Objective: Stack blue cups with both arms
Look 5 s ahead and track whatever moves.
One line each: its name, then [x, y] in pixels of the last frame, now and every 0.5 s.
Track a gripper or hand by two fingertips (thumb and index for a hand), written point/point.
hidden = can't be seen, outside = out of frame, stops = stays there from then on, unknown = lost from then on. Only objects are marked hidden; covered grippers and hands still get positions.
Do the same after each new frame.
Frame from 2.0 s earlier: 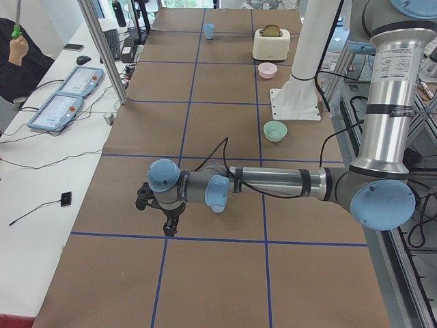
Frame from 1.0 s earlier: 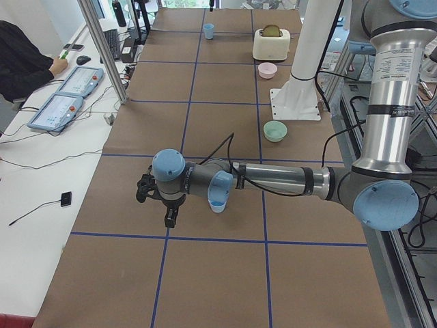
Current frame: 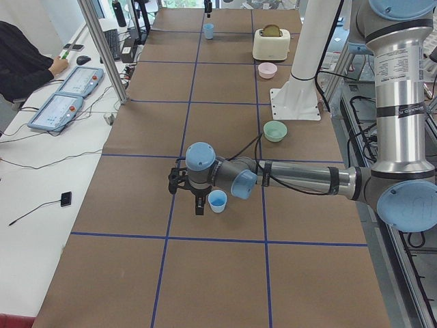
light blue cup: [217, 202] [217, 202] [217, 202] [217, 202] [217, 202] hidden hidden hidden hidden [203, 114] [205, 101]
human hand on the left: outside outside outside outside outside outside [14, 20]/[12, 24] [7, 12]/[5, 16] [4, 10]/[2, 14] [12, 14]/[10, 17] [33, 24]/[32, 28]
robot's left gripper: [200, 211]/[203, 189] [211, 216]/[213, 195] [213, 220]/[215, 200] [214, 219]/[216, 200] [215, 216]/[217, 200] [216, 206]/[217, 201] [220, 187]/[220, 186] [212, 162]/[212, 161] [204, 135]/[204, 134] [206, 117]/[206, 117] [207, 105]/[207, 104]
robot's right gripper: [209, 18]/[207, 13] [210, 19]/[207, 15] [208, 22]/[205, 17] [208, 23]/[204, 18] [208, 23]/[204, 18] [208, 23]/[204, 18] [208, 23]/[205, 19] [209, 26]/[205, 21] [209, 27]/[206, 23] [210, 29]/[207, 25] [209, 29]/[208, 27]

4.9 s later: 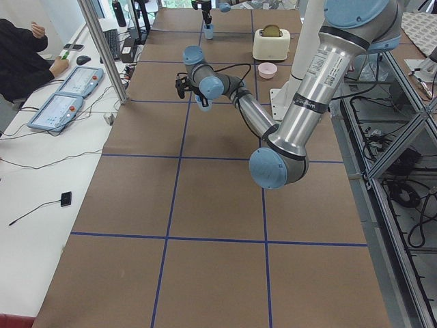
light blue cup: [204, 102] [207, 98] [210, 94] [212, 93] [213, 95] [213, 97] [213, 98] [213, 98] hidden hidden hidden
light blue cup: [208, 31] [205, 29] [202, 28] [197, 22] [197, 27] [200, 36] [205, 47] [210, 56] [212, 65] [213, 73] [214, 81]
human hand on the left: [33, 23]/[32, 27] [34, 27]/[33, 31] [35, 31]/[35, 35] [35, 47]/[33, 52] outside outside outside outside outside outside outside
robot's left gripper: [206, 106]/[206, 106] [209, 100]/[209, 100] [212, 97]/[212, 97] [214, 97]/[214, 96] [214, 99]/[214, 99] [215, 100]/[215, 99] [215, 102]/[214, 92] [209, 108]/[209, 97] [203, 120]/[205, 107] stops
robot's right gripper: [209, 29]/[208, 27] [207, 28]/[207, 28] [201, 24]/[201, 24] [196, 16]/[196, 16] [196, 21]/[196, 21] [199, 32]/[199, 32] [206, 45]/[205, 45] [210, 59]/[210, 58] [210, 70]/[210, 70] [210, 76]/[210, 75] [212, 81]/[212, 81]

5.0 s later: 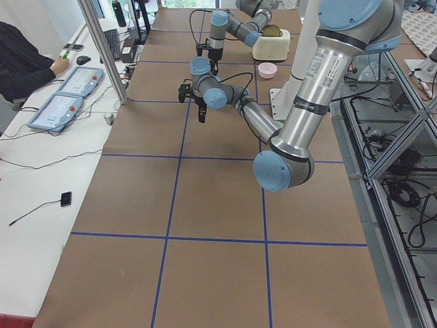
light blue cup: [214, 81] [214, 82] [214, 82] hidden hidden hidden hidden [213, 94] stops
robot's left gripper: [203, 122]/[205, 109] [203, 123]/[205, 110] [203, 123]/[205, 110] [203, 123]/[205, 110] [202, 123]/[204, 110] [194, 122]/[196, 109] [183, 130]/[187, 116] [173, 155]/[180, 139] [162, 184]/[173, 166] [158, 199]/[168, 180] [160, 214]/[168, 192]
robot's right gripper: [212, 81]/[212, 81] [213, 82]/[213, 82] [211, 80]/[211, 80] [211, 80]/[211, 80] [213, 83]/[212, 79] [205, 75]/[203, 68] [190, 57]/[190, 51] [186, 36]/[186, 30] [194, 22]/[192, 15] [201, 9]/[200, 3] [206, 6]/[206, 1]

